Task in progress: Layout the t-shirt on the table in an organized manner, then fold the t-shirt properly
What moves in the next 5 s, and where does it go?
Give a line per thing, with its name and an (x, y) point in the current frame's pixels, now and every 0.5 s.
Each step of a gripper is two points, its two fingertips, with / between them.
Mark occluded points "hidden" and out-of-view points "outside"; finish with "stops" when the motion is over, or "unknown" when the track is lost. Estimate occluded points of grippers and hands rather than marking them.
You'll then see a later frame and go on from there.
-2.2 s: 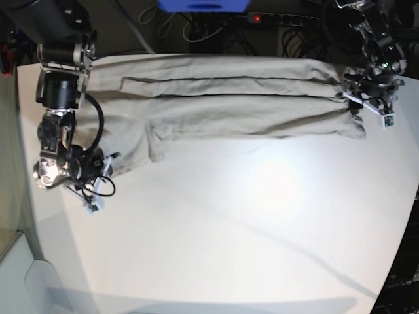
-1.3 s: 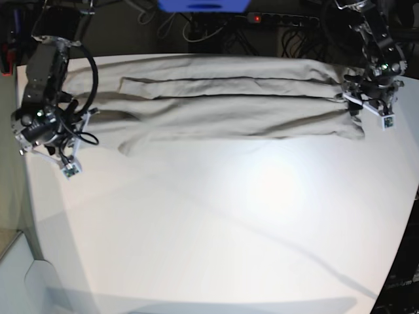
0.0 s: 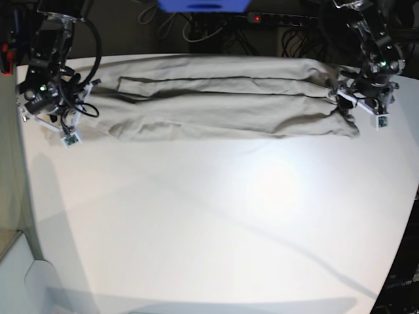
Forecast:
beige t-shirt: (198, 99) (198, 99) (192, 99) (179, 99) (166, 100) (158, 101) (154, 101) (154, 102) (154, 102) (154, 108) (156, 113)
robot's left gripper: (359, 106)/(337, 109) (341, 117)/(340, 117) (345, 117)/(344, 117) (296, 115)/(295, 115) (226, 119)/(225, 118) (170, 131)/(168, 130) (160, 130)/(153, 127) (159, 152)/(157, 152) (225, 122)/(225, 122) (231, 142)/(231, 142) (233, 142)/(233, 142)
robot's right gripper: (76, 108)/(75, 108) (76, 104)/(76, 105) (77, 105)/(76, 105) (80, 104)/(79, 104) (82, 105)/(81, 106) (83, 111)/(82, 111) (82, 111)/(81, 112) (82, 111)/(81, 112) (78, 120)/(75, 122) (66, 119)/(47, 126) (59, 119)/(38, 122)

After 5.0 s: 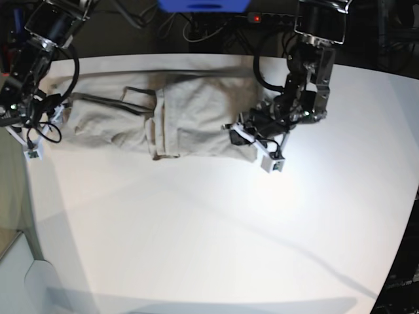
beige t-shirt: (156, 113) (157, 113) (158, 113) (159, 113) (161, 113) (169, 114) (175, 117) (181, 120) (203, 120) (218, 118) (223, 118)
robot's left gripper: (233, 142)/(233, 142) (233, 142)/(233, 142) (233, 140)/(233, 140) (232, 140)/(231, 140) (231, 140)/(231, 140) (259, 174)/(259, 174) (282, 132)/(282, 133) (273, 128)/(273, 129) (273, 125)/(273, 125) stops
robot's right gripper: (59, 119)/(38, 122) (61, 116)/(38, 119) (71, 120)/(50, 121) (77, 115)/(56, 116) (76, 115)/(72, 115) (76, 117)/(74, 117) (84, 122)/(82, 122) (93, 151)/(91, 152) (171, 144)/(169, 145) (233, 126)/(231, 128) (252, 130)/(251, 132)

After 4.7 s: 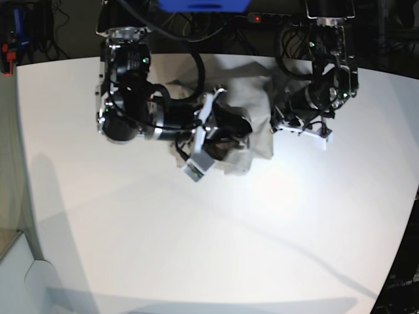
beige t-shirt: (222, 118) (223, 118) (224, 116) (225, 115) (225, 115) (225, 115) (242, 115) stops
robot's left gripper: (273, 124)/(273, 124) (273, 122)/(273, 122) (297, 135)/(297, 135) (334, 122)/(334, 122) (351, 128)/(351, 128) (304, 151)/(304, 151) (317, 147)/(317, 147) (319, 142)/(319, 142) (318, 115)/(310, 123) (309, 109)/(291, 126) (298, 115)/(273, 128)
robot's right gripper: (248, 130)/(246, 132) (255, 136)/(253, 138) (258, 141)/(256, 142) (270, 140)/(256, 154) (230, 125)/(217, 135) (225, 117)/(212, 127) (256, 99)/(244, 107) (248, 119)/(236, 133) (234, 107)/(223, 121) (227, 106)/(216, 120) (223, 103)/(212, 117)

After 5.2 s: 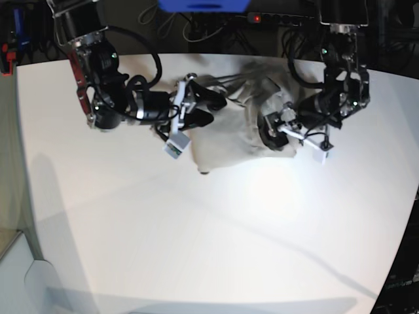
beige t-shirt: (243, 118) (216, 122) (192, 121) (180, 130) (175, 136) (175, 139) (175, 142) stops
robot's left gripper: (287, 125)/(260, 136) (247, 140)/(242, 141) (218, 161)/(215, 158) (167, 174)/(167, 169) (167, 168)/(168, 164) (164, 180)/(168, 162) (158, 201)/(161, 175) (216, 258)/(206, 232) (337, 197)/(337, 197) (351, 181)/(351, 181) (275, 180)/(275, 180)
robot's right gripper: (223, 105)/(212, 118) (151, 138)/(137, 147) (76, 144)/(62, 148) (75, 136)/(60, 139) (75, 133)/(61, 136) (76, 128)/(62, 131) (76, 130)/(62, 133) (89, 132)/(75, 136) (164, 152)/(163, 153) (190, 112)/(189, 112) (187, 110)/(186, 110)

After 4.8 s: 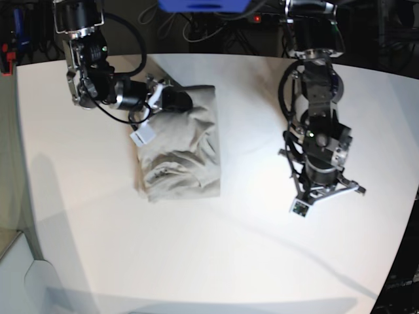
robot's left gripper: (314, 189)/(314, 189) (251, 169)/(251, 169) (226, 164)/(226, 164) (213, 183)/(213, 183) (271, 229)/(271, 229) (284, 196)/(284, 196) (235, 203)/(235, 203) (256, 185)/(255, 185) (273, 183)/(273, 183) (273, 133)/(273, 133) (281, 77)/(281, 77)
robot's right gripper: (190, 108)/(189, 108) (186, 110)/(185, 110) (186, 110)/(185, 110) (186, 110)/(185, 110) (184, 112)/(184, 112) (184, 116)/(183, 116) (167, 140)/(166, 140) (150, 156)/(149, 157) (143, 167)/(143, 167) (128, 110)/(127, 110) (126, 62)/(125, 62)

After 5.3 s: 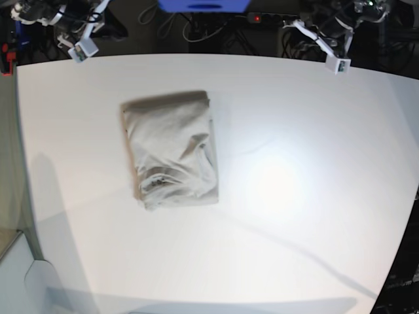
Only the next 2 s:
robot's left gripper: (292, 48)/(292, 48) (284, 6)/(284, 6) outside outside (278, 2)/(278, 2)
robot's right gripper: (128, 36)/(127, 37) outside outside outside outside

